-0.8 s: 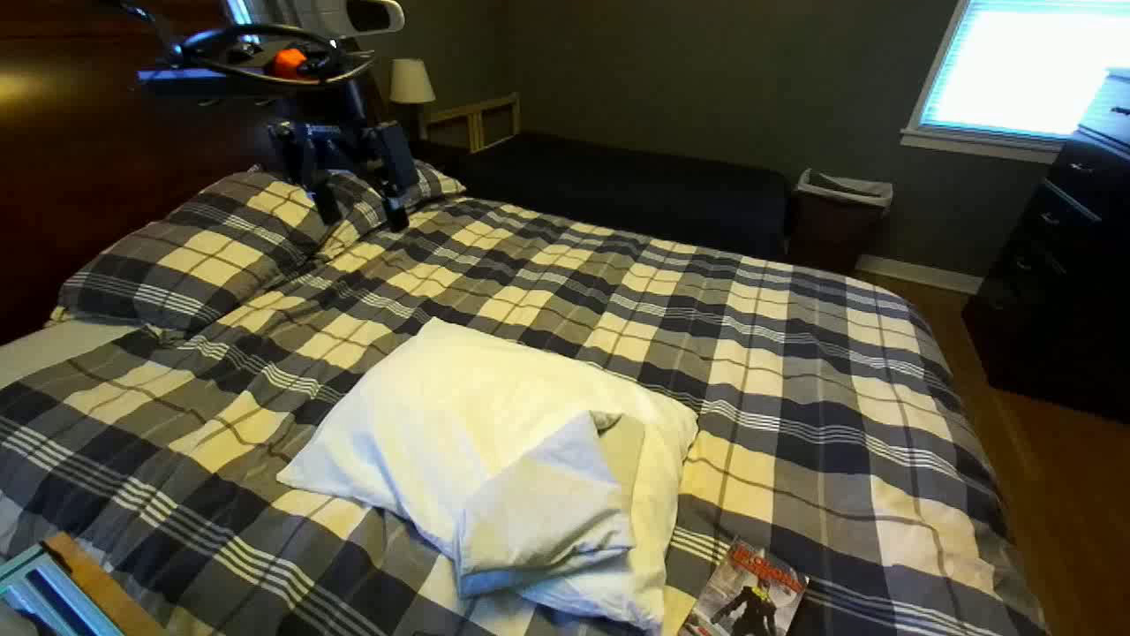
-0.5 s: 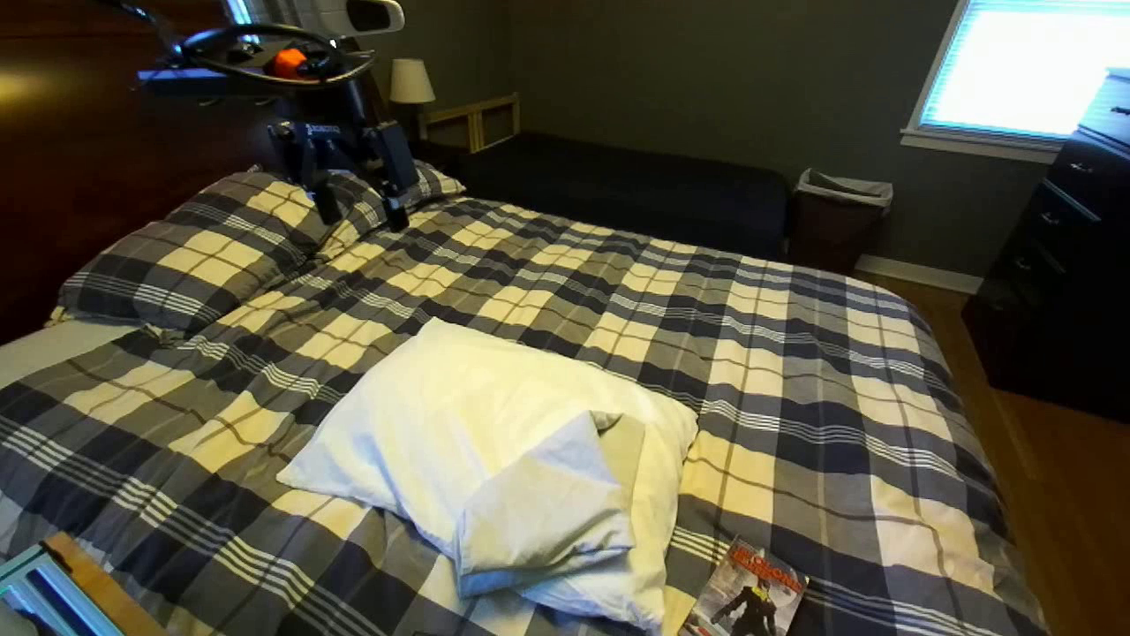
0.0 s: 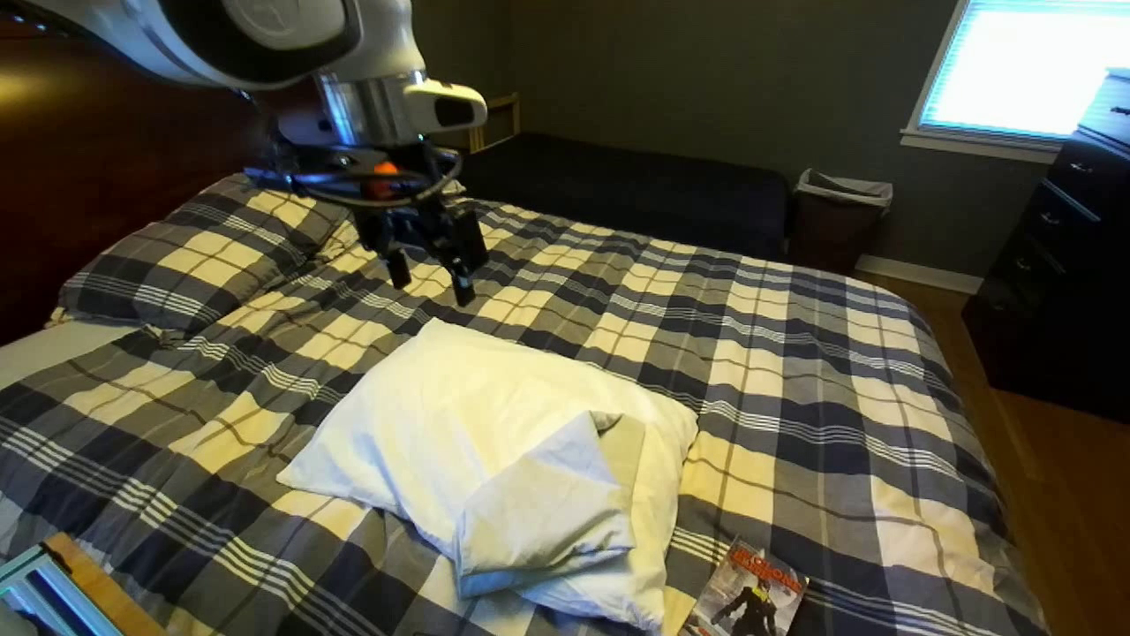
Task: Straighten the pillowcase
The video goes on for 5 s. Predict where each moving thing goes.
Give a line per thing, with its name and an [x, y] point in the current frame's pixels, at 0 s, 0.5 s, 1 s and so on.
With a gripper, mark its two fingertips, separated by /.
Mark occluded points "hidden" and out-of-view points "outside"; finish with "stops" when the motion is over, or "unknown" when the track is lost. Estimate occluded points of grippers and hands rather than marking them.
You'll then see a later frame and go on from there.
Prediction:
light grey pillowcase: [549, 502] [549, 502] [549, 502] [549, 502] [549, 502] [549, 502] [549, 502] [549, 502] [547, 502] [541, 494] [532, 481]
gripper: [466, 299]/[406, 285] [532, 410]/[474, 381] [576, 476]/[520, 438] [580, 479]/[525, 441] [613, 513]/[552, 480] [634, 530]/[573, 500] [638, 531]/[579, 504] [635, 548]/[586, 527] [617, 536]/[603, 530] [575, 495]/[573, 494] [544, 429]/[543, 428]

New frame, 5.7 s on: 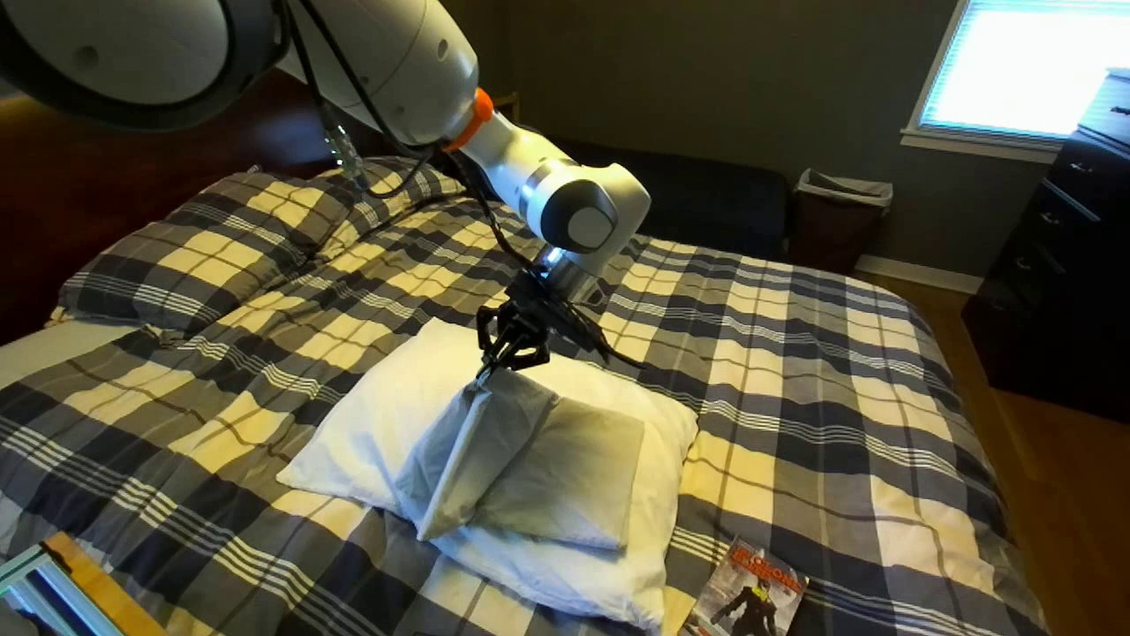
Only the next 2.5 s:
gripper: [484, 381]/[483, 380] [467, 364]/[466, 363] [470, 358]/[454, 348] [511, 353]/[471, 328] [566, 355]/[516, 337] [573, 361]/[520, 347]

